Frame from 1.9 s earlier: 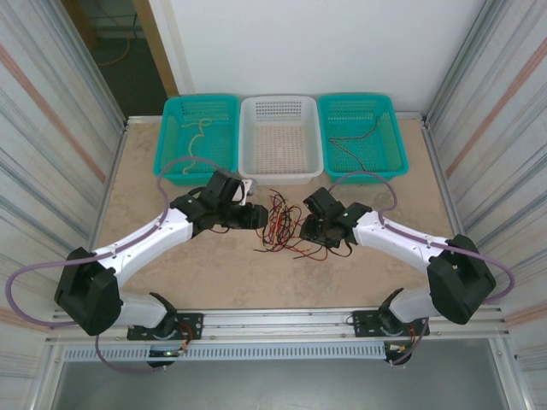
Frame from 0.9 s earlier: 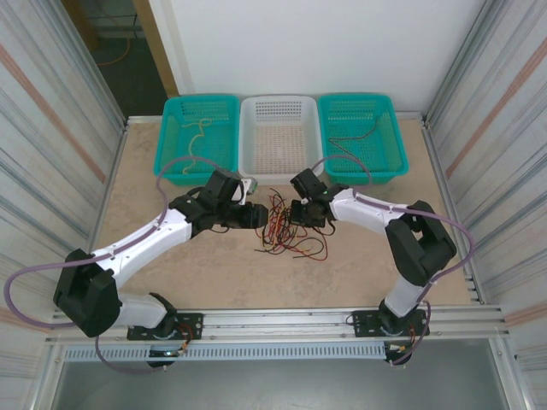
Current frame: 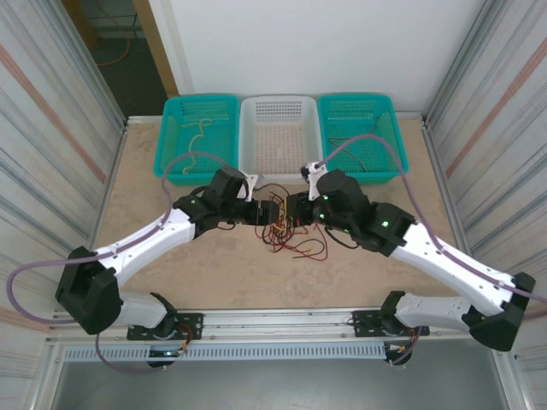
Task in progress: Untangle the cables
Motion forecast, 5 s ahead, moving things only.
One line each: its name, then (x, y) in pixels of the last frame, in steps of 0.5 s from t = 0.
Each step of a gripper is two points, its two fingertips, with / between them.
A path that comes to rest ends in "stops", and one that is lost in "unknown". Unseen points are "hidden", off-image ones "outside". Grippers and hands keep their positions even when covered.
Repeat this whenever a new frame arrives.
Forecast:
black cable: (280, 211) (295, 176) (301, 174) (306, 173) (312, 171) (290, 193) (272, 140) (276, 146) (280, 151) stops
robot's left gripper: (262, 213)/(279, 214) (263, 209)/(279, 212) (240, 178)/(258, 192) (291, 191)/(304, 214) (299, 200)/(299, 200) (277, 173)/(278, 174) (266, 120)/(266, 120) (268, 98)/(278, 98) (252, 118)/(274, 113) (227, 162)/(246, 161) (229, 202)/(245, 202)
robot's right gripper: (287, 199)/(287, 199) (311, 153)/(311, 153) (320, 138)/(320, 138) (323, 132)/(323, 132) (328, 127)/(329, 127) (336, 144)/(349, 147) (345, 190)/(358, 194) (343, 196)/(356, 200) (341, 197)/(354, 202) (313, 216)/(325, 218) (295, 226)/(303, 227)

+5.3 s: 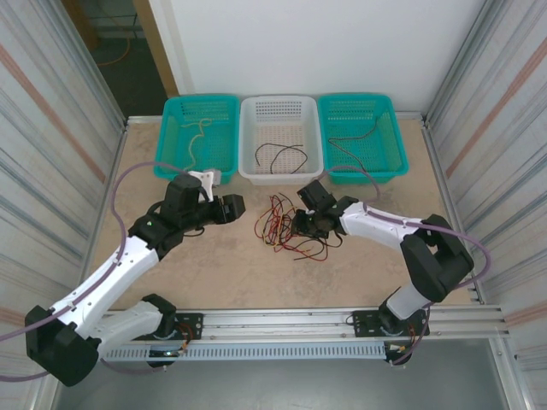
yellow cable: (282, 229) (282, 229) (282, 217) (285, 200) (286, 191) (286, 184) (291, 180) (301, 173) (317, 154) (304, 154) (291, 154)
black cable: (291, 232) (291, 234) (291, 235) (291, 236) (291, 240) (292, 244) stops
red cable: (275, 228) (275, 228) (275, 228) (275, 229) (273, 234) (270, 240) (267, 247) (264, 245) stops
black cable: (278, 225) (278, 225) (278, 225) (277, 227) (276, 232) (275, 240) (276, 248) (274, 245) stops
robot's left gripper: (230, 204)/(245, 203) (232, 205)/(247, 204) (246, 206)/(262, 209) (254, 207)/(270, 210) (260, 209)/(276, 211) (265, 214)/(281, 216) (260, 228)/(276, 227) (251, 237)/(266, 234) (244, 240)/(259, 233) (244, 165)/(259, 172) (277, 182)/(286, 191)
robot's right gripper: (295, 229)/(301, 230) (298, 229)/(298, 229) (297, 220)/(297, 220) (300, 206)/(300, 206) (298, 198)/(298, 198) (301, 188)/(302, 188) (311, 175)/(312, 175) (327, 166)/(328, 166) (353, 149)/(354, 149) (325, 150)/(326, 150) (317, 156)/(318, 156)

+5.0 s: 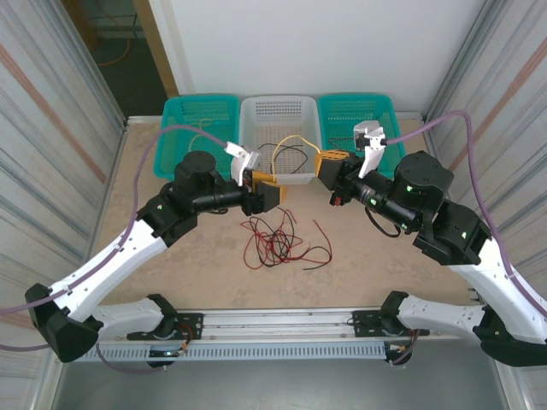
yellow cable: (291, 154) (291, 153) (286, 147) (257, 119) (223, 95) (216, 112) (210, 128) (207, 135) stops
robot's left gripper: (277, 182)/(287, 191) (280, 185)/(282, 187) (276, 180)/(276, 180) (239, 151)/(240, 151) (208, 119)/(208, 119) (197, 114)/(197, 114) (201, 117)/(204, 111) (195, 107)/(202, 98) (241, 180)/(252, 183) (234, 223)/(245, 223) (239, 225)/(249, 224)
robot's right gripper: (317, 156)/(318, 156) (320, 155)/(321, 155) (320, 161)/(330, 156) (325, 171)/(344, 165) (308, 183)/(326, 180) (290, 194)/(308, 192) (289, 195)/(307, 193) (291, 192)/(309, 191) (296, 206)/(313, 207) (287, 234)/(302, 234) (324, 233)/(338, 236)

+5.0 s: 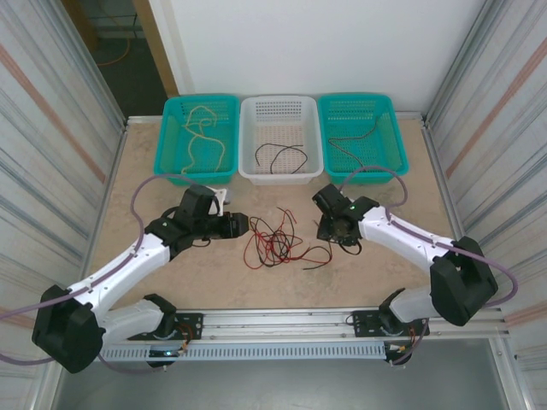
red cable: (292, 241) (292, 241) (292, 241) (292, 241) (286, 240) (272, 233) (279, 214) (284, 193) (288, 172) (291, 158) (292, 152)
black cable: (294, 244) (294, 244) (294, 244) (294, 244) (289, 244) (280, 242) (290, 238) stops
red cable: (263, 243) (263, 243) (263, 243) (263, 243) (262, 246) (260, 251) (278, 246) stops
robot's left gripper: (239, 225)/(249, 224) (242, 225)/(252, 225) (243, 224)/(253, 224) (244, 222)/(255, 223) (247, 219)/(259, 220) (256, 223)/(269, 225) (259, 221)/(272, 223) (259, 223)/(271, 225) (245, 202)/(260, 205) (261, 196)/(274, 204) (278, 195)/(289, 201)
robot's right gripper: (325, 233)/(339, 236) (308, 240)/(321, 240) (294, 242)/(308, 244) (293, 240)/(299, 242) (290, 230)/(290, 230) (281, 218)/(281, 217) (287, 188)/(288, 187) (301, 153)/(302, 152) (309, 129)/(310, 129) (317, 117)/(318, 117) (318, 111)/(319, 111)

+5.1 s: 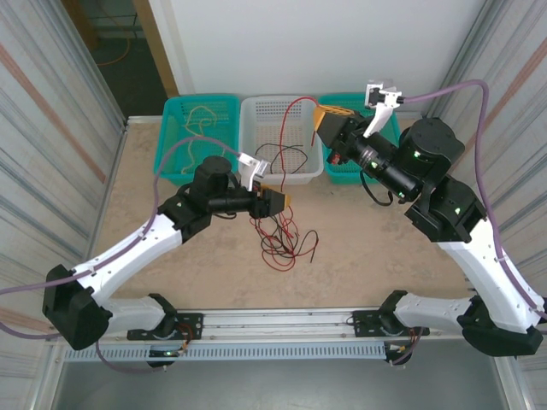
red cable: (292, 151) (299, 143) (282, 152) (279, 151) (282, 154) (319, 136) (356, 119) (359, 122) (354, 131) stops
robot's left gripper: (282, 195)/(290, 200) (284, 189)/(285, 189) (272, 167)/(272, 167) (275, 166)/(276, 166) (278, 171)/(278, 171) (274, 172)/(282, 178) (256, 181)/(267, 186) (247, 184)/(261, 190) (245, 194)/(260, 197) (250, 212)/(265, 214) (257, 220)/(272, 221)
robot's right gripper: (319, 110)/(320, 109) (329, 112)/(342, 112) (322, 150)/(347, 149) (291, 145)/(310, 146) (275, 144)/(284, 146) (279, 138)/(280, 138) (357, 92)/(358, 93) (358, 96)/(368, 102) (334, 141)/(348, 145) (293, 230)/(310, 228) (288, 232)/(299, 231)

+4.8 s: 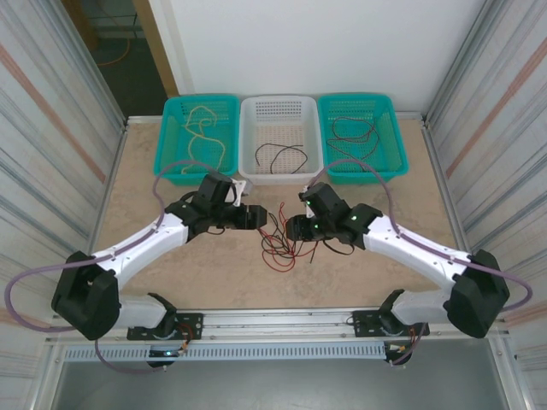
black cable: (291, 242) (291, 241) (289, 227) (297, 202) (307, 175) (307, 164) (291, 177) (289, 181) (285, 185) (285, 184) (268, 128)
red cable: (280, 243) (280, 243) (283, 235) (274, 239) (262, 247) (255, 251) stops
black cable: (274, 234) (274, 235) (275, 230) (266, 237) (255, 248) (249, 254) stops
robot's left gripper: (253, 218)/(267, 219) (264, 223)/(278, 224) (272, 226)/(283, 227) (273, 228)/(283, 229) (268, 237)/(280, 237) (243, 172)/(256, 177) (273, 172)/(278, 179) (272, 171)/(276, 177) (270, 176)/(271, 177) (269, 175)/(270, 175) (250, 129)/(250, 129)
robot's right gripper: (289, 230)/(301, 229) (292, 231)/(293, 231) (283, 210)/(284, 210) (293, 193)/(294, 193) (326, 154)/(326, 154) (332, 148)/(332, 148) (304, 162)/(305, 161) (297, 166)/(298, 165) (295, 167)/(296, 166) (296, 171)/(298, 170) (337, 171)/(359, 174)

